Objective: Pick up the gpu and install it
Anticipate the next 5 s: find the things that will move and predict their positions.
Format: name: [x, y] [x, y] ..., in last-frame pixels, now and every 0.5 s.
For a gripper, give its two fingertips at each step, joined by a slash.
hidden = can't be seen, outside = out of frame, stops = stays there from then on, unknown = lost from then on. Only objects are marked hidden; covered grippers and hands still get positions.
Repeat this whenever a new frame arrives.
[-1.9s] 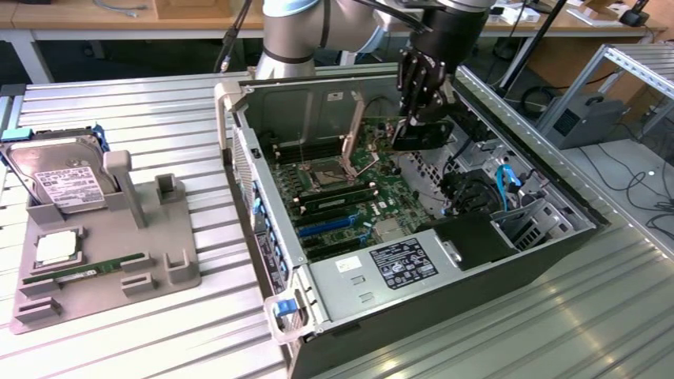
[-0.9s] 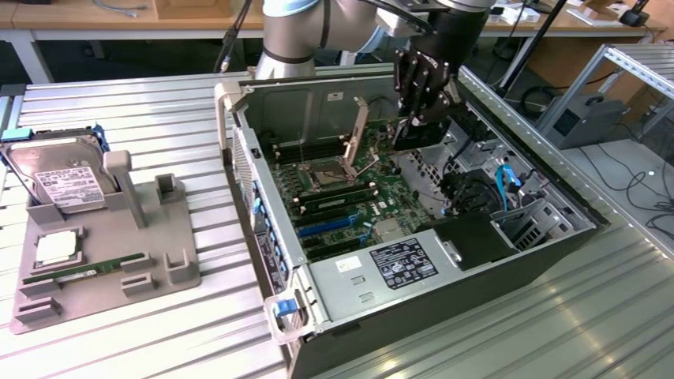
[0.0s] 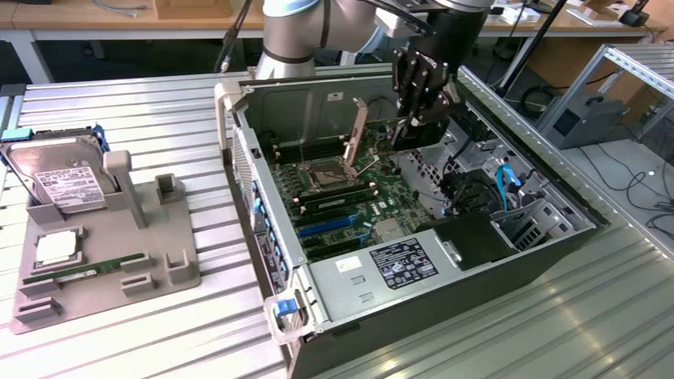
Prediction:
graphics card: [397, 136] [393, 137] [390, 138] [386, 140] [382, 141] [382, 142] [381, 144] [380, 145] [379, 146] [376, 150] [373, 155]
gripper: [401, 125]/[407, 133] [393, 127]/[399, 135] [387, 124]/[393, 132] [386, 128]/[392, 136] [385, 130]/[391, 139] [385, 132]/[390, 140] [385, 133]/[391, 141] [385, 134]/[390, 142] [383, 136]/[389, 144] [381, 137]/[387, 146] [377, 141]/[383, 149]

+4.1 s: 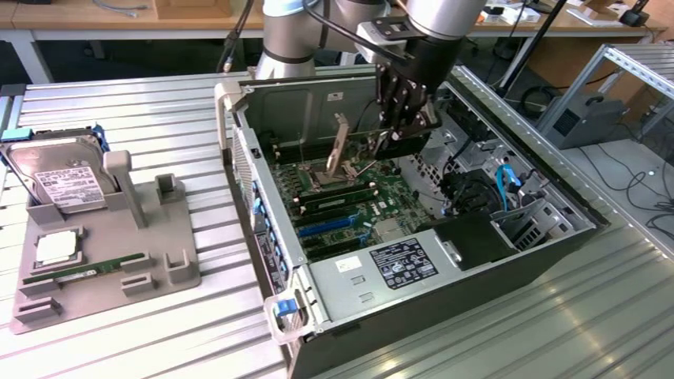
graphics card: [379, 146] [376, 151] [372, 156] [369, 161] [365, 165] [360, 174] [355, 181] [351, 185] [346, 190] [341, 195] [335, 200]
gripper: [383, 136]/[388, 145] [380, 138]/[386, 146] [377, 142]/[382, 150] [376, 147]/[381, 155] [370, 155]/[375, 164] [365, 164]/[370, 173] [361, 172]/[366, 181] [355, 177]/[359, 186] [349, 182]/[354, 191] [345, 188]/[349, 197] [339, 191]/[344, 201]

